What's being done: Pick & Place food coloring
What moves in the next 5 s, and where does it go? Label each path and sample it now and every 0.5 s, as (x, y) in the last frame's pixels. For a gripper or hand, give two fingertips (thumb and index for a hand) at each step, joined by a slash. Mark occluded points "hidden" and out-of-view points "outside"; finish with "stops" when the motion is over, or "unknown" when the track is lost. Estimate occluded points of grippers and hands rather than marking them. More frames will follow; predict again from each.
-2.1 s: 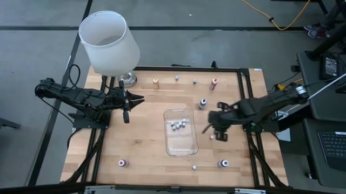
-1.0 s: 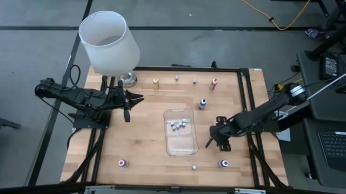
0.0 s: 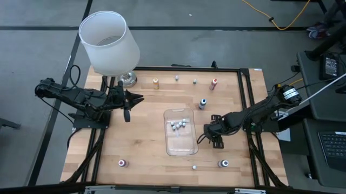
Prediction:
robot's right gripper: (211, 139)/(211, 131) (212, 137)/(211, 135) (212, 137)/(212, 134) (214, 131)/(214, 128) (200, 125)/(199, 123) (187, 130)/(186, 127) (184, 131)/(184, 128) (182, 131)/(182, 129) (182, 129)/(182, 127) (182, 130)/(182, 126) (181, 128)/(180, 124)

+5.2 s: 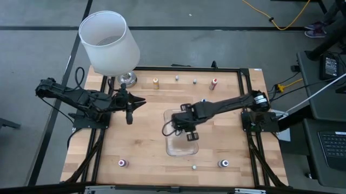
robot's right gripper: (186, 127)/(185, 123) (208, 141)/(206, 137) (208, 158)/(204, 154) (204, 164)/(196, 158) (201, 171)/(195, 167) (198, 171)/(192, 166) (195, 169)/(190, 164) (196, 170)/(191, 165) stops

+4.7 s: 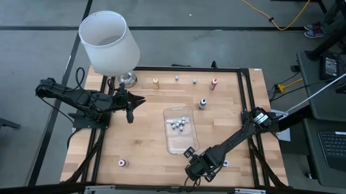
robot's right gripper: (195, 167)/(193, 165) (195, 169)/(192, 165) (195, 170)/(193, 168) (195, 170)/(193, 168) (197, 165)/(196, 163) (194, 148)/(192, 146) (176, 118)/(175, 116) (178, 121)/(177, 119) (176, 119)/(175, 117) stops

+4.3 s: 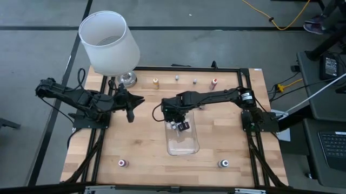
small dark blue food coloring bottle: (172, 124) (171, 126) (170, 128) (169, 130) (169, 130) (169, 130) (169, 130) hidden hidden hidden hidden
robot's right gripper: (175, 120)/(174, 118) (176, 122)/(175, 120) (175, 122)/(174, 120) (174, 121)/(174, 119) (175, 122)/(174, 120) (175, 122)/(174, 119) (176, 123)/(175, 119) (175, 123)/(173, 119) (173, 131)/(169, 128) (178, 133)/(175, 131) (174, 134)/(170, 132)

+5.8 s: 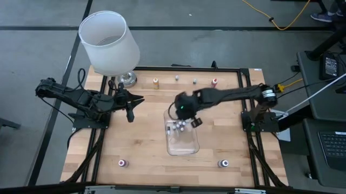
small white-capped food coloring bottle: (195, 81) hidden hidden hidden hidden hidden hidden hidden hidden (207, 97) hidden
human hand: outside outside (215, 193)/(221, 184) (209, 190)/(215, 178) (210, 189)/(215, 177) (209, 189)/(214, 178) (208, 192)/(214, 183) (206, 193)/(211, 187) outside outside outside
robot's left gripper: (144, 97)/(145, 99) (144, 96)/(144, 98) (143, 94)/(144, 96) (142, 92)/(143, 94) (142, 91)/(143, 93) (142, 91)/(143, 93) (142, 91)/(143, 93) (142, 91)/(143, 93) (142, 91)/(143, 93) (142, 92)/(143, 94) (144, 96)/(144, 98)
robot's right gripper: (183, 115)/(182, 114) (199, 86)/(199, 84) (196, 80)/(198, 71) (192, 80)/(195, 72) (195, 82)/(198, 75) (194, 82)/(196, 76) (195, 81)/(195, 79) (192, 80)/(193, 78) (197, 81)/(197, 80) (210, 93)/(209, 92) (197, 121)/(196, 119)

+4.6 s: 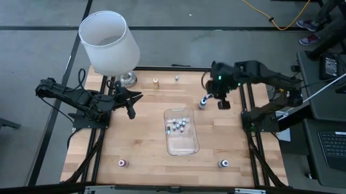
small white-capped food coloring bottle: (207, 97) hidden hidden hidden hidden hidden hidden (185, 128) stops
human hand: outside outside outside outside outside outside outside outside (197, 193)/(203, 183) (192, 187)/(198, 174) (192, 186)/(198, 175)
robot's right gripper: (209, 98)/(208, 96) (195, 124)/(194, 122) (188, 133)/(188, 131) (188, 132)/(188, 130) (186, 128)/(186, 127) (187, 129)/(186, 127) (187, 129)/(186, 125) (182, 113)/(180, 110) (184, 84)/(184, 78) (175, 73)/(179, 64) (180, 79)/(183, 72)

